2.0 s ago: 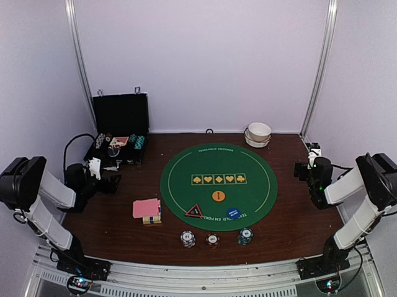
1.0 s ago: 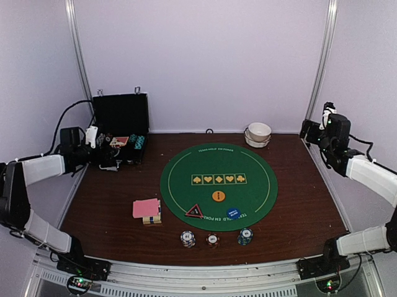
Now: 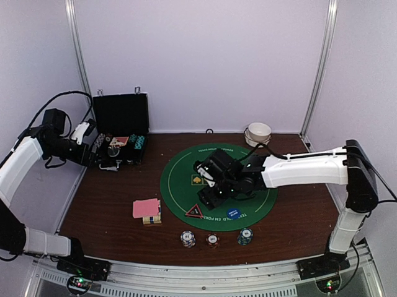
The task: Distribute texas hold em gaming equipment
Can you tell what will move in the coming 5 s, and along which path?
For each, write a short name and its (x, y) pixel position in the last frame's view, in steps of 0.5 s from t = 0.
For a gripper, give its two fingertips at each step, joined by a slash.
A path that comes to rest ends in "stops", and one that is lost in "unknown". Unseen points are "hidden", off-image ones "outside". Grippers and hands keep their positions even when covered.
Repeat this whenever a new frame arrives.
red and black triangular marker: (194, 212) (194, 212) (194, 211) (184, 203) (175, 187) (172, 183) stops
robot's right gripper: (202, 200)/(217, 188) (199, 216)/(208, 207) (199, 217)/(204, 212) (190, 209)/(193, 206) (180, 191)/(183, 190) (174, 188)/(184, 183) (204, 186)/(223, 178) (217, 204)/(231, 199) (213, 202)/(222, 199) (218, 185)/(223, 184) (216, 170)/(221, 169)

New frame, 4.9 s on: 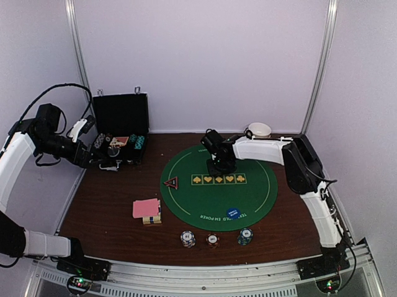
blue small blind button: (233, 213) (233, 213) (233, 213) (233, 213) (233, 213) hidden (243, 211) hidden hidden hidden hidden
robot's right gripper: (217, 172)/(222, 171) (214, 160)/(221, 160) (211, 170)/(224, 167) (216, 208)/(227, 201) (223, 213)/(231, 206) (233, 216)/(240, 209) (243, 214)/(250, 208) (240, 212)/(257, 202) (237, 232)/(254, 220) (237, 237)/(252, 227) (237, 238)/(251, 229)

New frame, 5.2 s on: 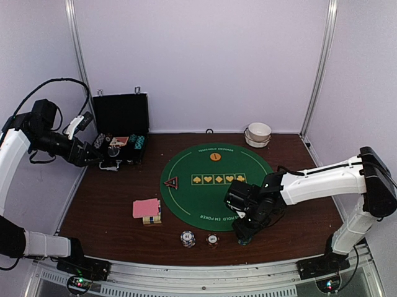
green poker chips: (246, 234) (246, 233) hidden (220, 164) (224, 162) (230, 162) (228, 161) (228, 161) hidden hidden (228, 161)
robot's right gripper: (238, 237)/(250, 229) (239, 236)/(248, 230) (233, 225)/(242, 219) (212, 162)/(222, 160) (219, 161)/(228, 159) (226, 162)/(234, 161) (224, 160)/(232, 159) (220, 158)/(235, 156) (218, 178)/(239, 170) (231, 234)/(251, 222) (232, 238)/(250, 228)

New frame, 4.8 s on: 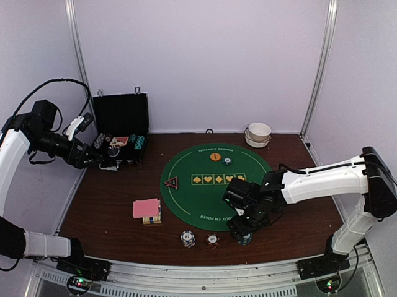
green poker chips: (246, 236) (246, 236) (246, 236) hidden hidden hidden hidden hidden (185, 198) stops
green poker chips: (244, 238) (244, 238) (244, 238) (244, 238) hidden (228, 238) stops
robot's right gripper: (232, 237)/(251, 227) (235, 240)/(252, 230) (236, 240)/(250, 232) (239, 239)/(249, 234) (237, 234)/(247, 228) (239, 234)/(248, 228) (235, 231)/(245, 226) (182, 202)/(191, 198) (180, 199)/(189, 195) (177, 199)/(192, 192) (194, 186)/(212, 179)

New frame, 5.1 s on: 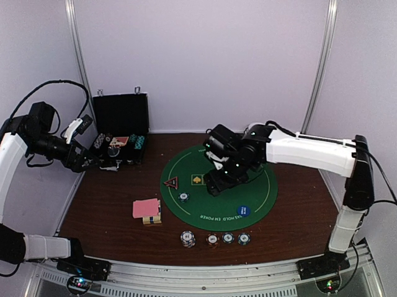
green poker chips: (244, 239) (244, 239) (244, 239) hidden hidden hidden (254, 200) (255, 203) stops
robot's right gripper: (209, 192)/(229, 183) (233, 238)/(254, 227) (233, 241)/(251, 232) (237, 243)/(250, 236) (238, 242)/(247, 237) (241, 222)/(251, 218) (251, 197)/(260, 195) (250, 203)/(259, 202) (247, 204)/(264, 199) (192, 213)/(213, 199) (176, 235)/(193, 218)

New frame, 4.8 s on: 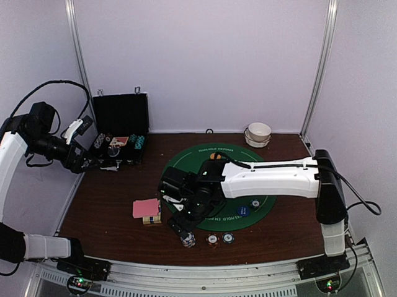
blue and white poker chips: (187, 237) (187, 237) (187, 237) (187, 237) (187, 237) (187, 237) (193, 224) (224, 170) (241, 165) (240, 161) (239, 162)
robot's right gripper: (178, 232)/(195, 215) (178, 241)/(193, 225) (180, 241)/(192, 228) (180, 241)/(191, 230) (182, 240)/(190, 232) (182, 238)/(190, 230) (183, 233)/(191, 225) (220, 163)/(230, 160) (238, 162)/(247, 161) (235, 159)/(244, 158) (232, 161)/(245, 160)

